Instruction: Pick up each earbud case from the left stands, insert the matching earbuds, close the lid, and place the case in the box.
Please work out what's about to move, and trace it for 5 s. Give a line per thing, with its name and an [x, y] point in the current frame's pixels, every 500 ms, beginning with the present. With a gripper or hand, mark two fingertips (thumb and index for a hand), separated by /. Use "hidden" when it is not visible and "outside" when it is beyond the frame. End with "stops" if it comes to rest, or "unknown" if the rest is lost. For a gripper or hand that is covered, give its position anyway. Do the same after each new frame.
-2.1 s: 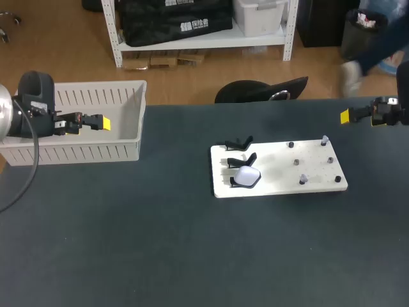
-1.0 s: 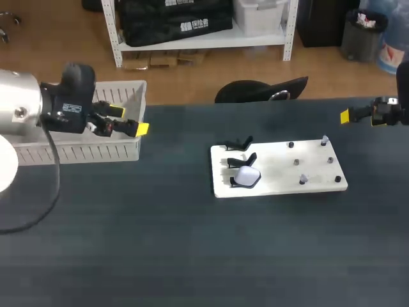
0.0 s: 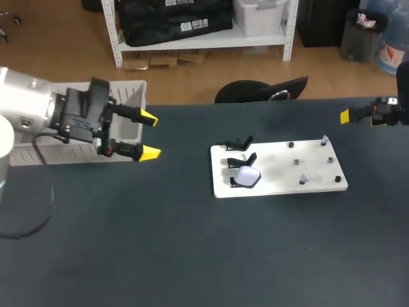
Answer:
robot's left gripper: [155, 122]/[158, 151] [191, 138]/[195, 168] [220, 151]/[224, 180] [222, 155]/[227, 184] [229, 160]/[233, 188] [235, 165]/[239, 188] [242, 169]/[244, 185] [245, 173]/[247, 187] [247, 175]/[248, 187] [247, 177]/[248, 184] [246, 175]/[247, 181]

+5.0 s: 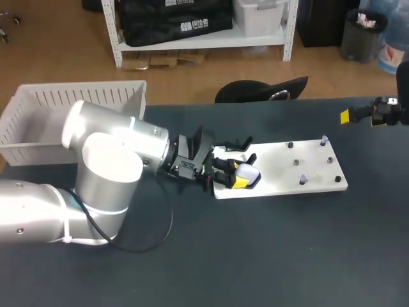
lavender earbud case: [247, 174] [243, 164] [254, 148] [265, 133] [271, 130] [276, 131] [275, 128] [271, 124] [266, 119] stops
robot's left gripper: [246, 175]/[247, 181] [243, 164]/[244, 171] [249, 147]/[251, 154] [264, 131]/[265, 140] [276, 131]/[277, 139] [278, 133]/[279, 142] [276, 132]/[276, 140] [270, 125]/[271, 132] [267, 122]/[269, 129] stops
robot's right gripper: [344, 120]/[373, 122] [344, 120]/[373, 122] [322, 131]/[350, 130] [298, 149]/[326, 144] [288, 149]/[315, 144] [288, 142]/[315, 137] [295, 132]/[322, 126] [316, 135]/[346, 125] [327, 136]/[361, 122] stops

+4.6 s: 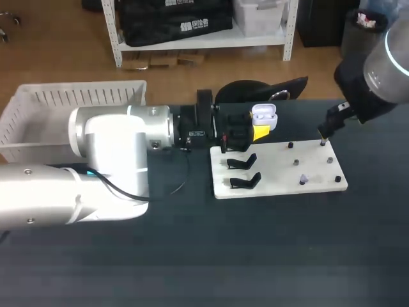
lavender earbud: [325, 139] [325, 139] [325, 139] [325, 139] [325, 139] [325, 139] [325, 139] [325, 139] hidden hidden [329, 126]
black smartphone: hidden hidden hidden hidden hidden hidden [290, 24] hidden [284, 74] [274, 80] [280, 67]
hand on the left: outside outside outside [277, 4]/[274, 11] [255, 11]/[250, 18] [232, 18]/[227, 25] [221, 22]/[216, 29] [240, 45]/[237, 54] [261, 86]/[263, 94] [258, 90]/[260, 98] [261, 87]/[262, 98]
hand on the right: outside outside outside outside outside outside [294, 14]/[289, 24] [295, 31]/[288, 42] [285, 69]/[280, 81] [279, 71]/[271, 91] [283, 60]/[274, 73]
robot's right gripper: [326, 136]/[361, 121] [327, 139]/[363, 123] [317, 142]/[353, 123] [311, 147]/[343, 127] [313, 152]/[343, 134] [319, 148]/[338, 137] [320, 147]/[333, 139] [322, 144]/[332, 139] [325, 144]/[330, 141] [328, 133]/[333, 130] [327, 125]/[334, 122]

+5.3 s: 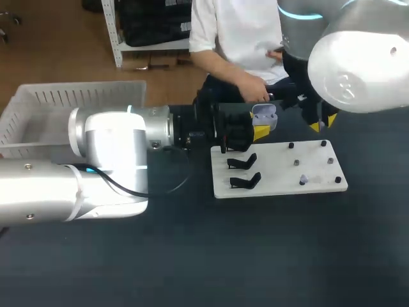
lavender earbud: [322, 125] [320, 122] [307, 117] [293, 112] [283, 110] [274, 108] [267, 108] [267, 111] [268, 113] stops
black smartphone: [281, 54] [256, 31] [248, 37] [241, 42] hidden hidden hidden hidden hidden hidden hidden
hand on the left: [267, 86]/[268, 100] [254, 86]/[254, 101] [262, 88]/[262, 101] [269, 91]/[270, 100] [270, 92]/[270, 101] [268, 93]/[267, 102] [266, 94]/[264, 102] [268, 97]/[263, 103] [266, 93]/[261, 99] [258, 78]/[257, 86] outside
hand on the right: [280, 50]/[267, 54] [269, 27]/[254, 31] [262, 34]/[245, 37] [255, 41]/[237, 43] outside outside outside outside outside [295, 88]/[295, 100] [286, 91]/[291, 99]
robot's right gripper: [320, 127]/[327, 124] [317, 124]/[325, 121] [299, 121]/[308, 121] [289, 111]/[298, 111] [288, 115]/[296, 115] [276, 109]/[284, 109] [266, 109]/[274, 110] [267, 114]/[275, 114] stops

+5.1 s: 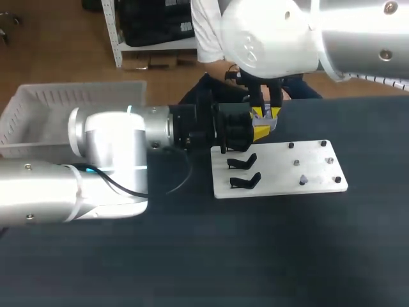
hand on the right: [284, 91]/[290, 99] [256, 93]/[251, 100] [245, 95]/[242, 101] [238, 98]/[240, 102] stops
robot's right gripper: [267, 116]/[275, 116] [270, 115]/[277, 115] [270, 113]/[277, 114] [270, 115]/[278, 115] [270, 118]/[277, 119] [267, 117]/[277, 118] [260, 107]/[274, 108] [261, 125]/[307, 127] [276, 137]/[324, 144] [277, 140]/[325, 148] [291, 169]/[335, 181]

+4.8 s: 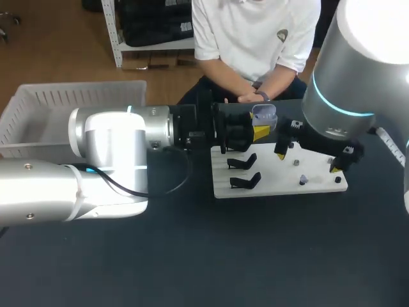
robot's right gripper: [287, 157]/[332, 168] [296, 179]/[337, 192] [288, 179]/[326, 190] [291, 181]/[316, 188] [295, 182]/[312, 187] [298, 182]/[313, 186] [298, 184]/[309, 187] [299, 183]/[311, 186] [302, 181]/[309, 183] [304, 176]/[311, 177] [290, 163]/[298, 163]

